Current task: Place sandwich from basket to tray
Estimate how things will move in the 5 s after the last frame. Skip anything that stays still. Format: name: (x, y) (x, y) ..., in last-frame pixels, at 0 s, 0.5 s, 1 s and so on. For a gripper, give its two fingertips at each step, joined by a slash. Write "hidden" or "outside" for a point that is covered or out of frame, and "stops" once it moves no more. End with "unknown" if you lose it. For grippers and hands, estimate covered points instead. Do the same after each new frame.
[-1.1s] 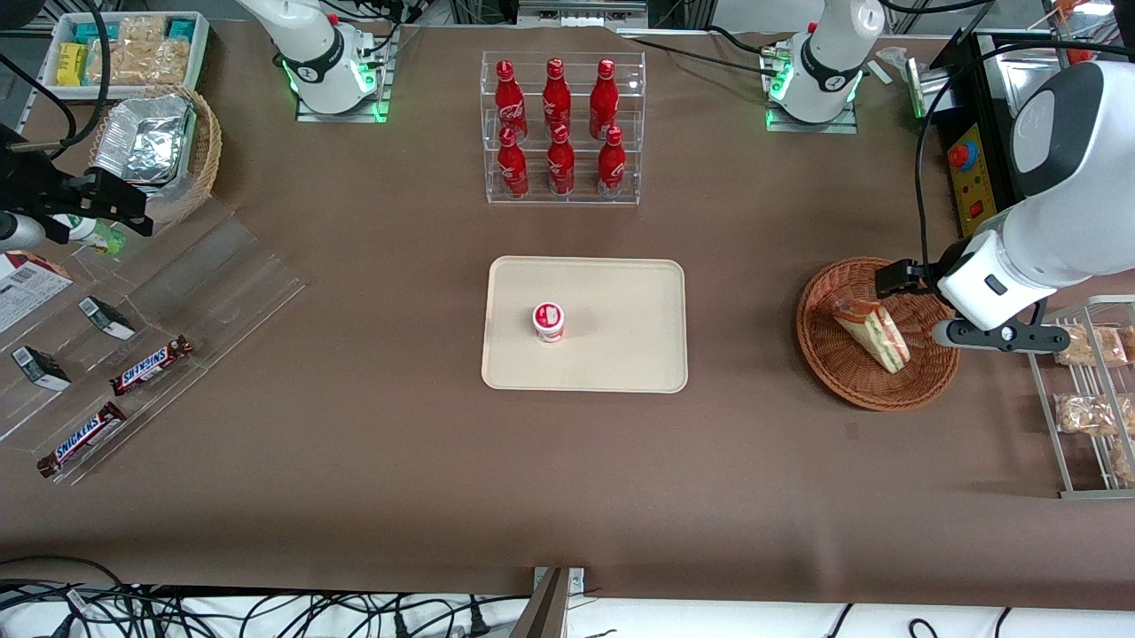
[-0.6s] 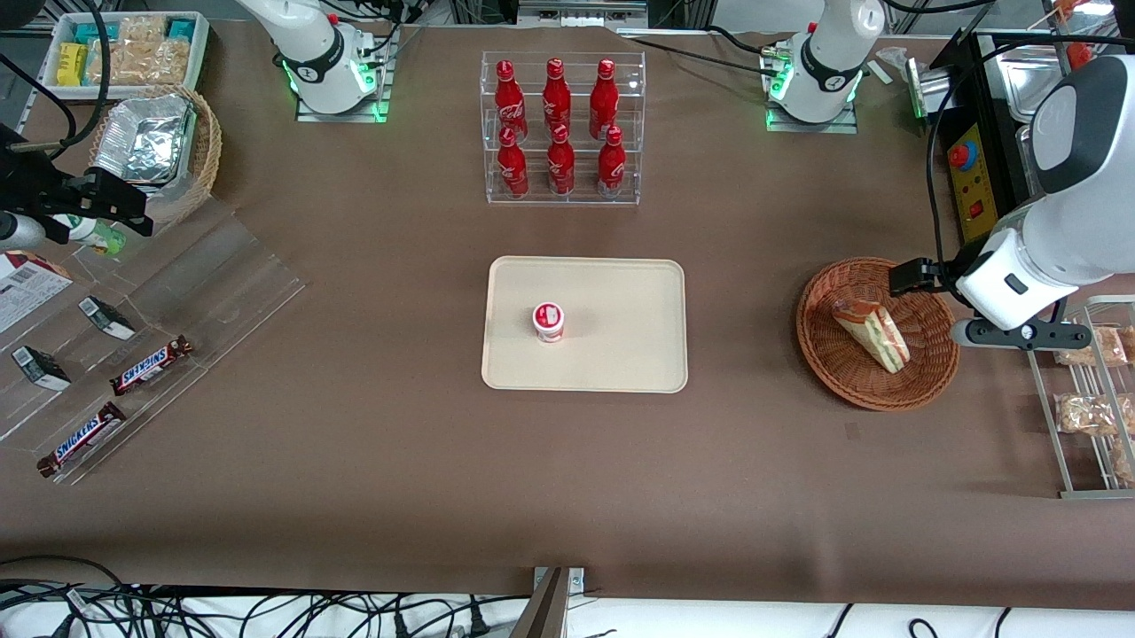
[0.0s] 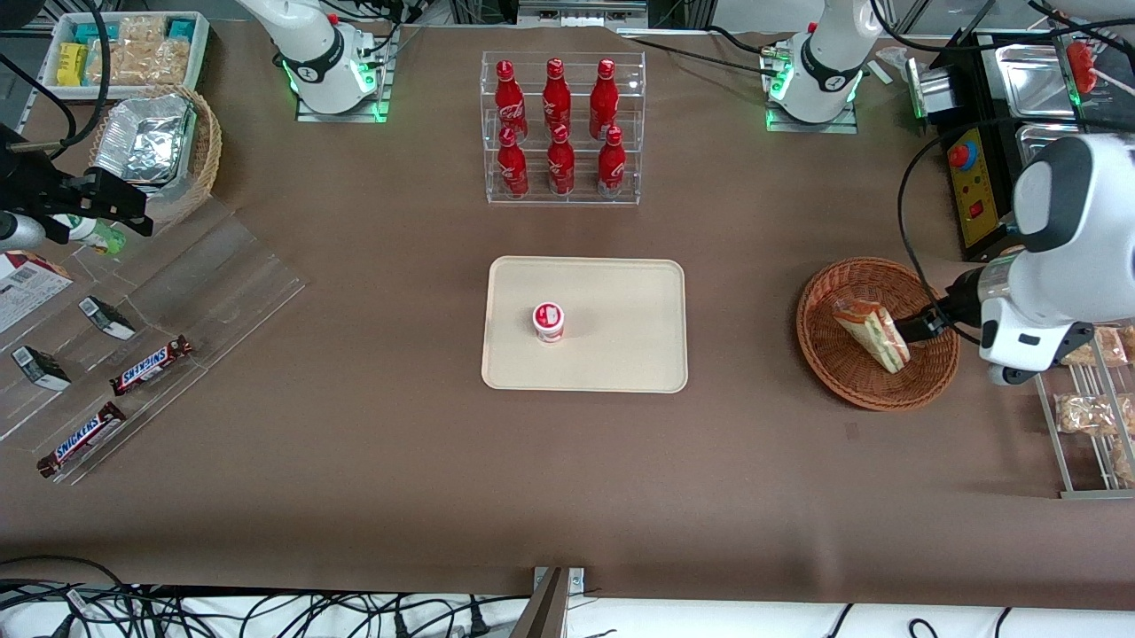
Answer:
wrapped triangular sandwich: (873, 333) (873, 333) (873, 333) (873, 333) (872, 333) (864, 329) (793, 322) (701, 315) (642, 312) (641, 318) (641, 324)
gripper: (901, 325)/(949, 295) (880, 343)/(915, 306) (874, 345)/(902, 307) (866, 344)/(892, 307) (868, 335)/(880, 319) (861, 320)/(872, 310) (792, 304)/(806, 296) (667, 284)/(682, 281) (634, 301)/(648, 298) (632, 308)/(646, 305) (627, 311)/(644, 307)

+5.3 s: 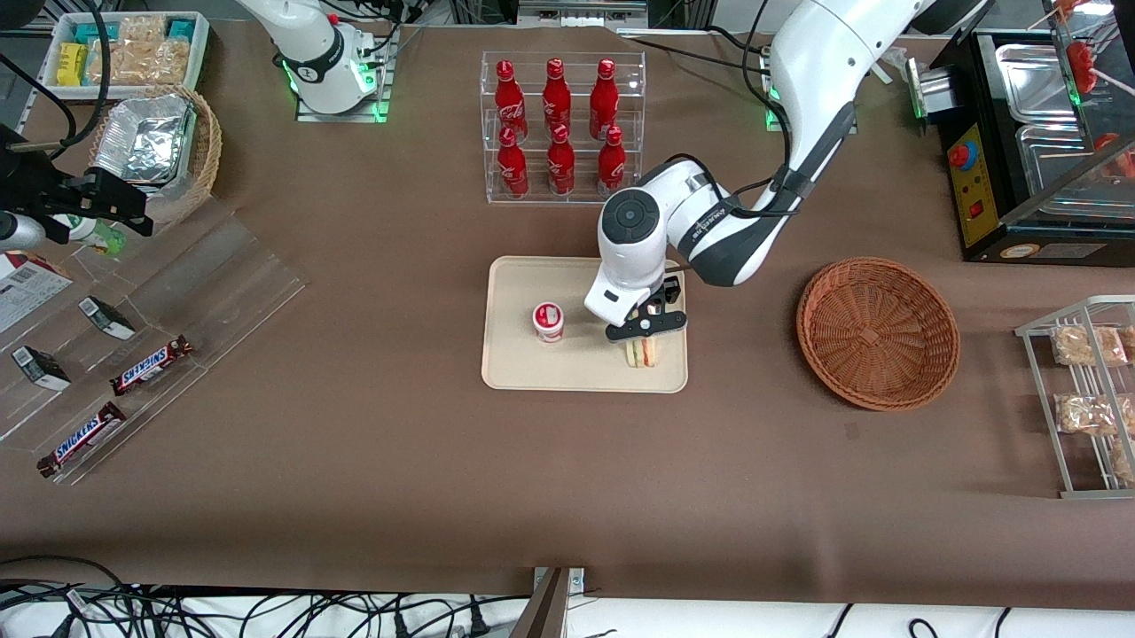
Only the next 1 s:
gripper: (622, 316)/(655, 309) (653, 327)/(703, 311) (725, 322)/(783, 305)

